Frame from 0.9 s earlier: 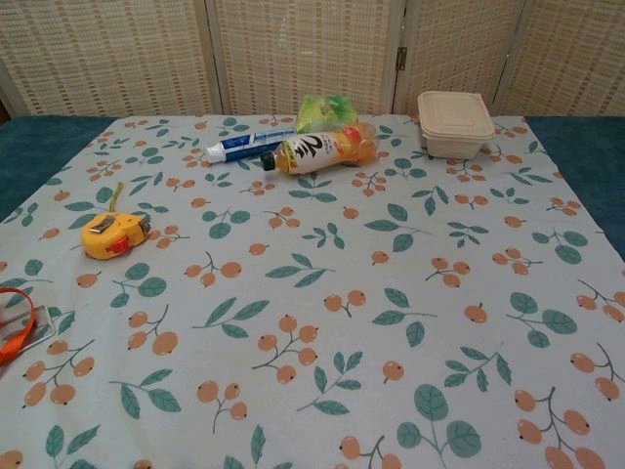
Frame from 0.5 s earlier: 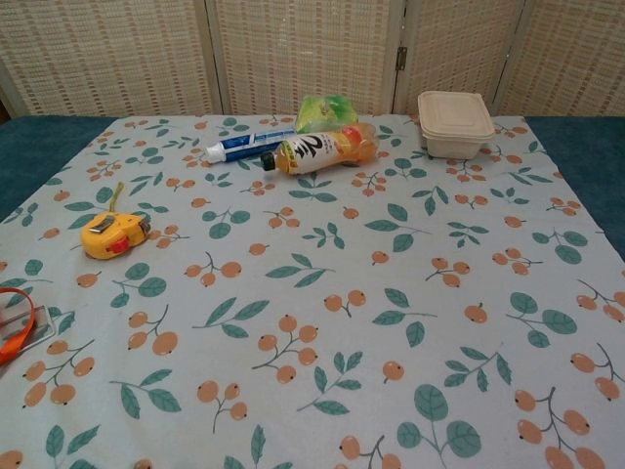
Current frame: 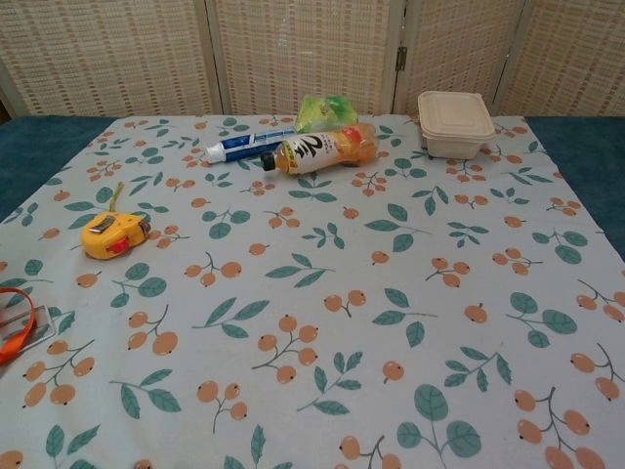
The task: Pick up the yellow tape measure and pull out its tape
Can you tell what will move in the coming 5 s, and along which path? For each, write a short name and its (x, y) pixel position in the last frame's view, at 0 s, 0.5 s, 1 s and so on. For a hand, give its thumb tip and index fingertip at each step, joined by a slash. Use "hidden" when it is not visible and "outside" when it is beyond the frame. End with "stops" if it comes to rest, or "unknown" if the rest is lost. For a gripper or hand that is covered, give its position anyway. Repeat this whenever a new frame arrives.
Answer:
yellow tape measure: (114, 234) (114, 234) (114, 234) (114, 234) (116, 234) (151, 211) (229, 175) (285, 159) (308, 156) (314, 162) (316, 169)
left hand: outside (49, 234)/(103, 133) (85, 255)/(133, 184) (96, 262)/(137, 206) (104, 258)/(132, 215) (141, 236)/(164, 190) (217, 207)/(242, 146) (273, 196)/(300, 128) (297, 193)/(323, 123) (304, 199)/(330, 129) (306, 205)/(334, 137)
right hand: outside outside outside outside outside outside (517, 150)/(481, 113) (407, 143)/(387, 119) (371, 144)/(355, 123) (363, 149)/(349, 128) (362, 159)/(349, 139)

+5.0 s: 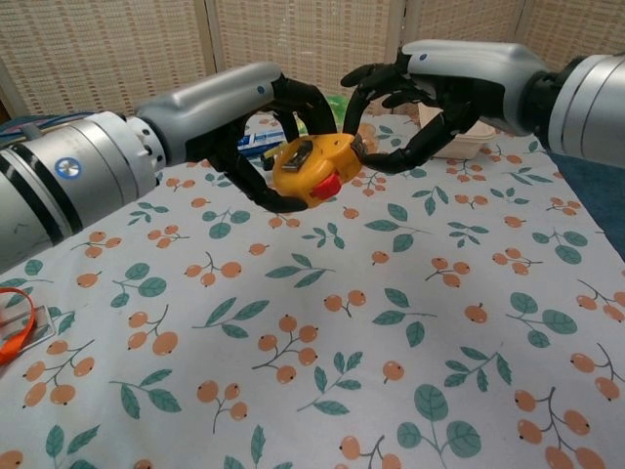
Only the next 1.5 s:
yellow tape measure: (316, 169) (307, 170) (286, 176) (230, 185)
left hand: (306, 205)/(334, 137) (298, 205)/(322, 139) (278, 210)/(301, 148) (221, 217)/(243, 160)
right hand: (362, 159)/(349, 139) (371, 166)/(372, 153) (377, 163)/(381, 151) (429, 143)/(435, 132)

